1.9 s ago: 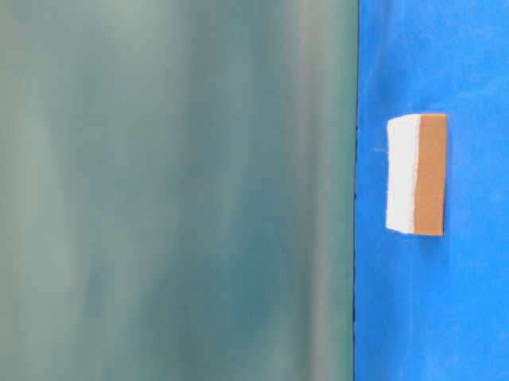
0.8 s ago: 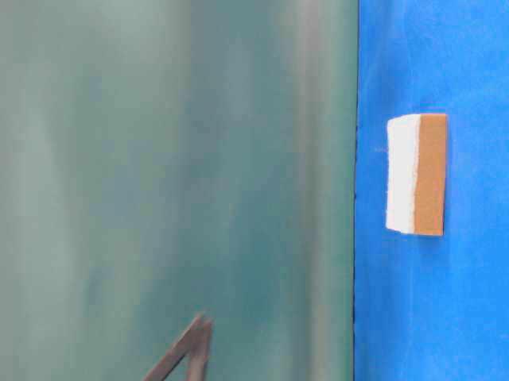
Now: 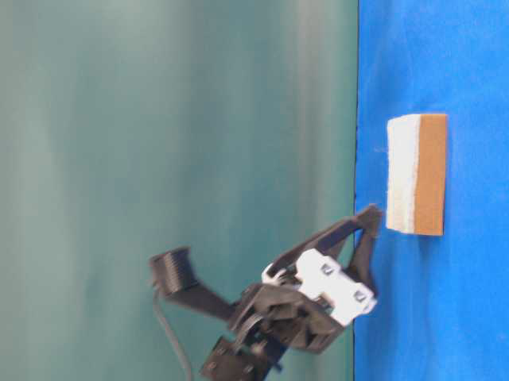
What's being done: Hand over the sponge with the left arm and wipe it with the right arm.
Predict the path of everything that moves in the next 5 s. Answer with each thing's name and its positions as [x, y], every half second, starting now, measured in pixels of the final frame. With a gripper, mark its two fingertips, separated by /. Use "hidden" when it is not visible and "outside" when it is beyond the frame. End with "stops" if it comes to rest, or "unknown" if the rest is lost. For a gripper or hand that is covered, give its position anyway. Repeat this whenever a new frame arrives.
orange and white sponge: [417, 175] [418, 174] [374, 179] [330, 184] [312, 176] [313, 169] [314, 169] [315, 170] [316, 171] [335, 176] [322, 170]
left gripper: [379, 210]/[373, 206] [436, 194]/[417, 195] [388, 200]/[375, 200] [341, 205]/[333, 205] [325, 204]/[318, 204] [327, 202]/[321, 203] [328, 203]/[322, 204] [329, 204]/[323, 205] [330, 205]/[324, 206] [335, 209]/[328, 208] [325, 203]/[319, 203]
right gripper: outside outside outside outside outside [125, 5]/[138, 2] [151, 53]/[167, 55] [204, 140]/[223, 143] [255, 165]/[266, 159] [339, 167]/[337, 162] [322, 161]/[320, 158]

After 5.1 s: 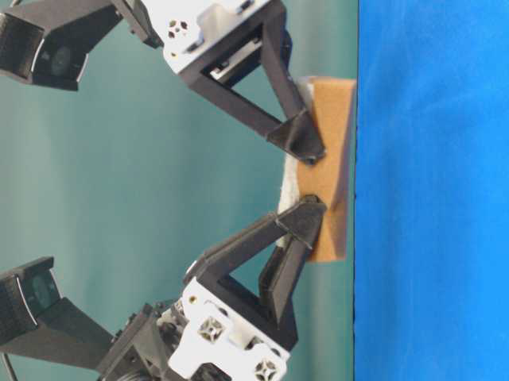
orange and white sponge: [320, 168] [324, 162] [325, 136] [375, 152] [398, 159] [422, 166] [445, 172] [497, 181] [466, 184] [460, 178] [507, 171]
left gripper: [323, 202]/[317, 202] [325, 238]/[302, 228] [295, 367]/[277, 333] [271, 379]/[258, 350] [267, 379]/[254, 349] [263, 379]/[251, 347] [259, 379]/[247, 346] [260, 379]/[248, 346] [262, 379]/[250, 345] stops
right gripper: [318, 160]/[317, 157] [328, 148]/[324, 146] [328, 120]/[324, 120] [381, 136]/[376, 135] [407, 146]/[400, 145] [432, 157]/[423, 155] [457, 167]/[447, 166] [499, 169]/[497, 167] [478, 174]/[468, 172] [474, 170]/[464, 168] [507, 159]/[507, 158]

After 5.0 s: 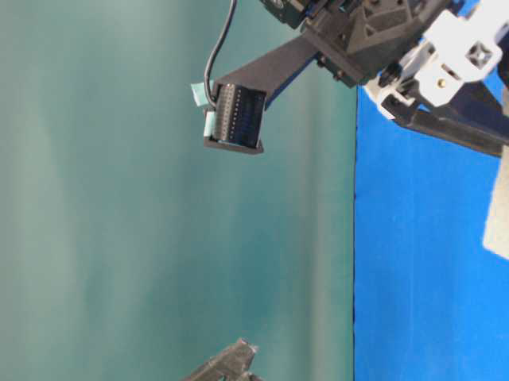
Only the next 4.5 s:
orange and white sponge: [507, 171] [487, 176] [482, 178] [472, 179] [460, 180] [455, 176] [481, 151] [491, 141] stops
right gripper: [507, 159]/[507, 158] [501, 163]/[493, 162] [502, 164]/[492, 163] [485, 166]/[476, 164] [463, 169]/[455, 167] [431, 174]/[425, 170] [355, 186]/[358, 180] outside outside outside

